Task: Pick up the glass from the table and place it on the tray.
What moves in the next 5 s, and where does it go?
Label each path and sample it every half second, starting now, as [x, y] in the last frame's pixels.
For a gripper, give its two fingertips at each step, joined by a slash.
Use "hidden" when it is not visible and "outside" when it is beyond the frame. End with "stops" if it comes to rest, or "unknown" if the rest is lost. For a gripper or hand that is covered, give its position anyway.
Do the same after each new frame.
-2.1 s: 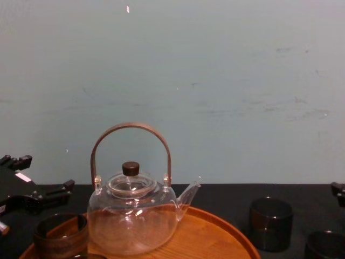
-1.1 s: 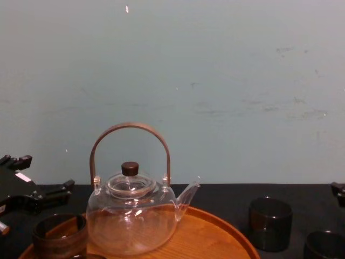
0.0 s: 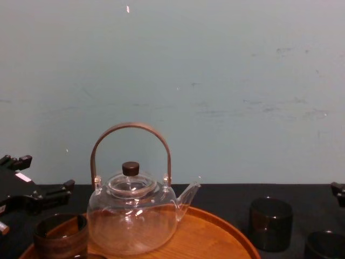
right gripper: [334, 188]/[344, 168] [332, 188]/[344, 167] [325, 193]/[344, 172] [323, 213]/[344, 190] [325, 240]/[344, 216] [327, 250]/[344, 225] [325, 258]/[344, 234] outside outside [305, 258]/[339, 250] [305, 258]/[338, 250]

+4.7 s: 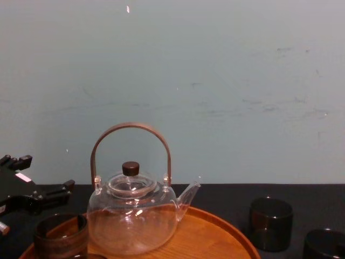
dark tinted glass: [326, 254] [326, 254] [326, 254] [326, 254] [325, 252] [315, 241] [275, 242] [228, 247] [181, 251] [165, 256] [161, 258]
right gripper: [305, 258]/[339, 250] [305, 258]/[338, 250] [305, 258]/[338, 250] [305, 258]/[338, 250] [303, 258]/[337, 248] [290, 250]/[323, 232] [250, 251]/[282, 232] [204, 255]/[235, 237] [158, 258]/[189, 243] [143, 258]/[173, 254] outside

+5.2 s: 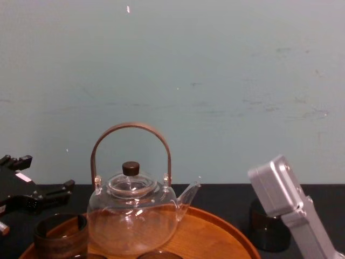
right gripper: outside outside outside [144, 258]/[181, 243] [160, 254]/[197, 233] [187, 246]/[223, 215] [220, 243]/[256, 210] [258, 241]/[294, 213] [292, 239]/[327, 214] [310, 231]/[344, 210] [301, 228]/[336, 209]

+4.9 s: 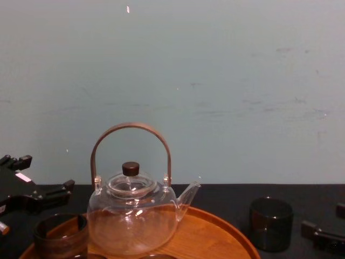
dark tinted glass: [271, 224] [271, 224] [271, 224] [270, 223] [270, 222] [268, 223] [267, 223] [266, 223] [266, 223] [251, 215] [234, 211]
right gripper: [303, 229]/[339, 210] [293, 223]/[327, 207] [284, 221]/[317, 204] [271, 220]/[302, 202] [259, 219]/[287, 201] [252, 223]/[281, 206] [249, 228]/[277, 211] [250, 228]/[275, 212] [250, 227]/[275, 212] [234, 221]/[260, 203] [216, 218]/[242, 198]

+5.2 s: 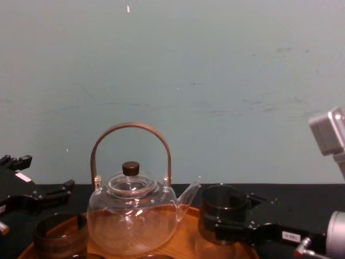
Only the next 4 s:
dark tinted glass: [223, 214] [212, 224] [205, 234] [205, 235] [205, 235] stops
right gripper: [206, 222]/[232, 201] [196, 232]/[222, 212] [190, 244]/[215, 221] [190, 244]/[215, 221] [189, 244]/[216, 221] [191, 240]/[218, 216] [207, 221]/[235, 195] [259, 215]/[290, 191] [301, 210]/[335, 188]

